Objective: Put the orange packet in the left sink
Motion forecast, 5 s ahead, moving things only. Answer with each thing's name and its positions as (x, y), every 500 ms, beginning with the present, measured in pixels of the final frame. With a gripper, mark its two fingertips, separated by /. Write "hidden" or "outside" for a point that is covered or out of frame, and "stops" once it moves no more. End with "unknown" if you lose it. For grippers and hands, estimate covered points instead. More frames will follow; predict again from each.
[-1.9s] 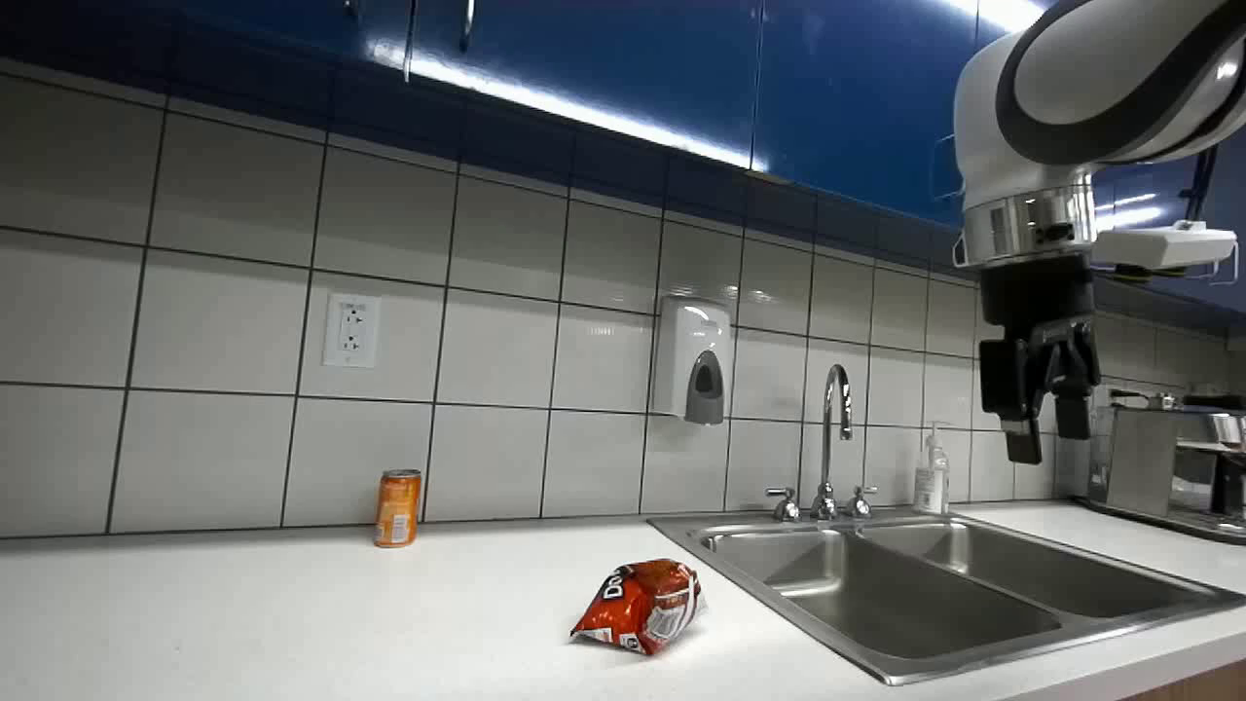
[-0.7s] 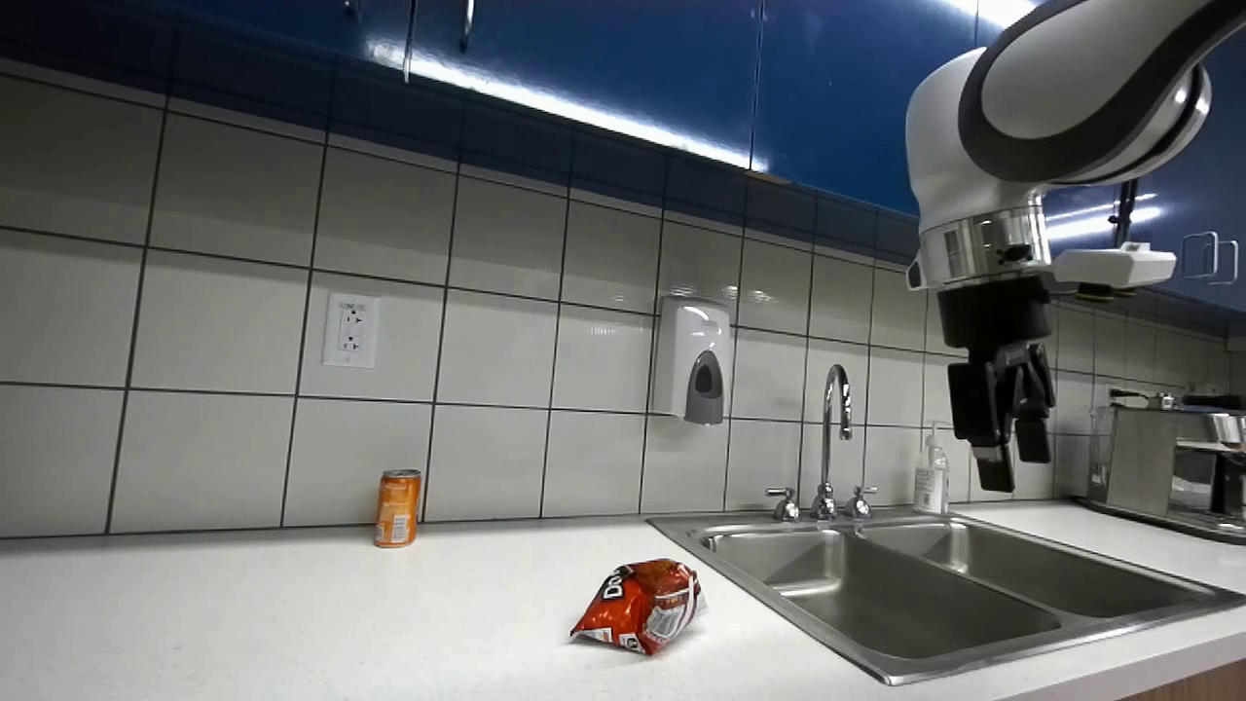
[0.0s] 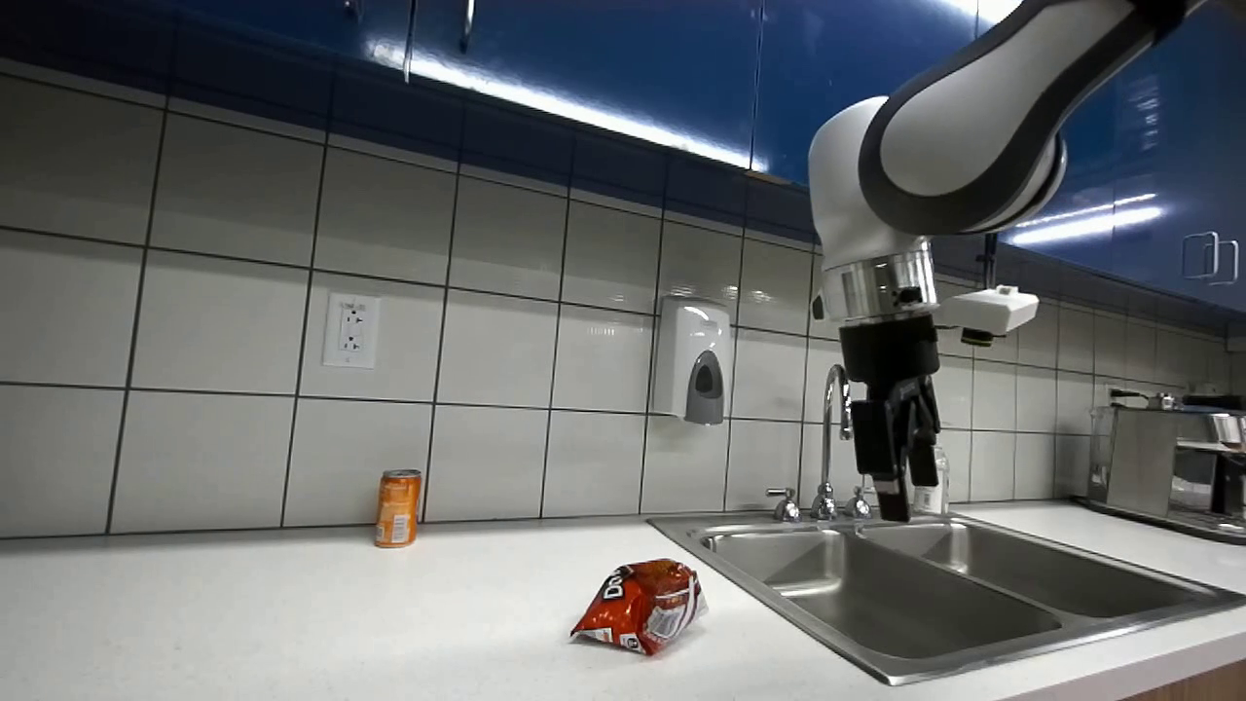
red-orange Doritos chip packet: (641, 606) (641, 606) (641, 606) (641, 606) (641, 606) (641, 606) (641, 606) (641, 604) (642, 596) (642, 574) (668, 533)
gripper: (921, 484)/(900, 517) (849, 488)/(824, 521) (793, 498)/(758, 532) (746, 511)/(701, 543) (704, 537)/(655, 568) (681, 546)/(631, 575) (664, 561)/(629, 581) (642, 572)/(638, 574) (639, 570)/(638, 570) (636, 544)/(635, 544) (660, 504)/(660, 505)

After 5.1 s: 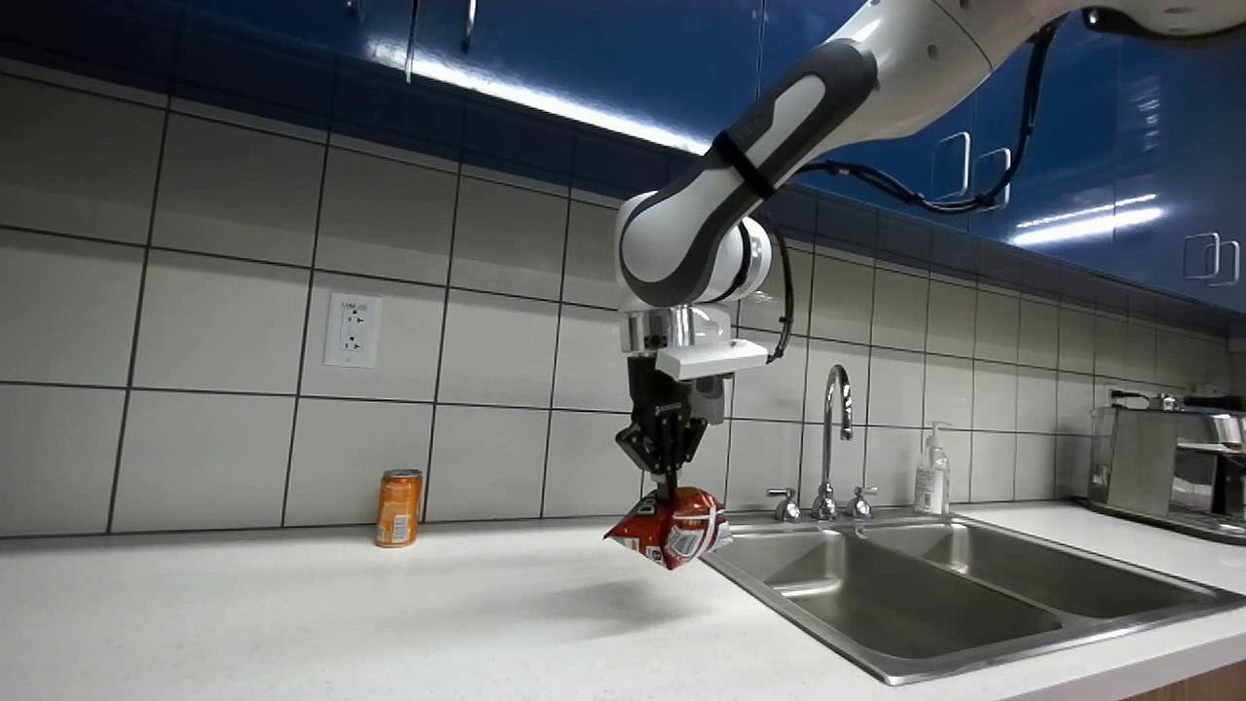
red-orange Doritos chip packet: (672, 528) (732, 515) (798, 522) (835, 547) (855, 578) (851, 611) (851, 641) (858, 659) stops
gripper: (668, 500)/(667, 500) (733, 489)/(732, 489) (791, 497)/(791, 497) (831, 524)/(831, 524) (848, 554)/(848, 554) (840, 590)/(840, 590) (842, 624)/(841, 624) (854, 644)/(853, 644) (858, 646)/(853, 648) (864, 625)/(836, 638) (863, 578)/(824, 594)

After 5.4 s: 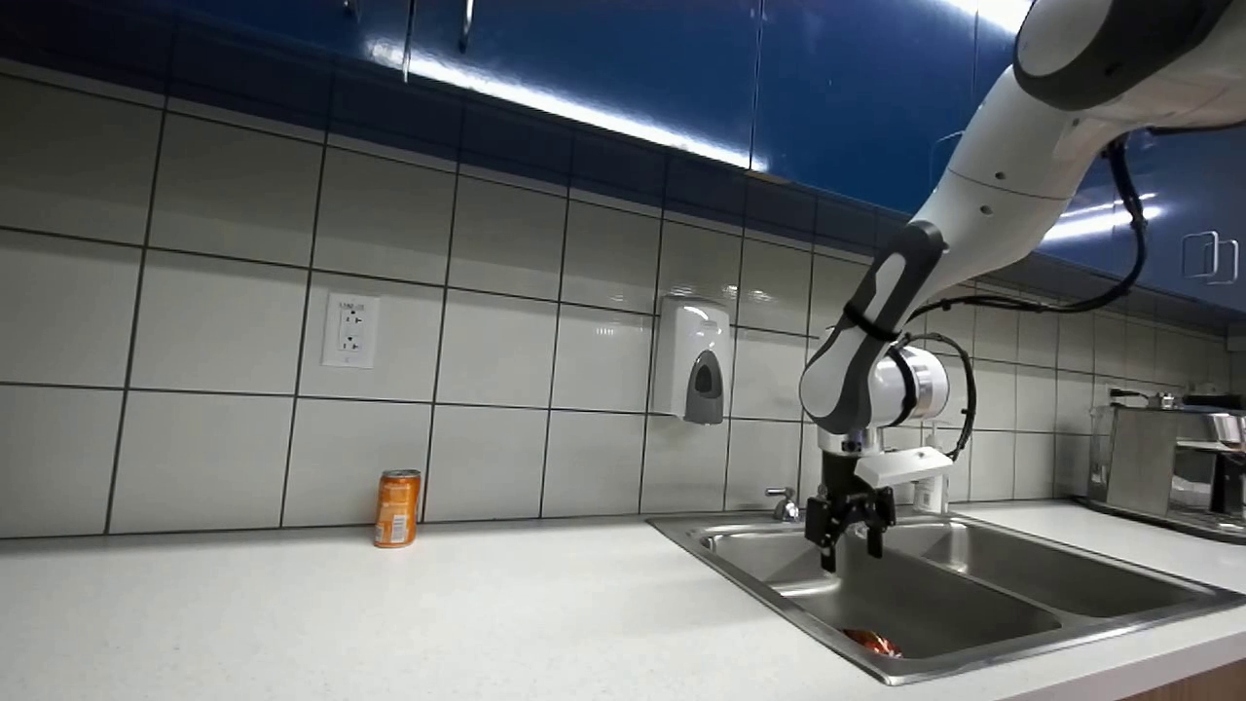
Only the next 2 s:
gripper: (872, 555)/(832, 570) (888, 511)/(846, 524) (893, 472)/(851, 484) (870, 453)/(829, 465) (838, 452)/(797, 463)

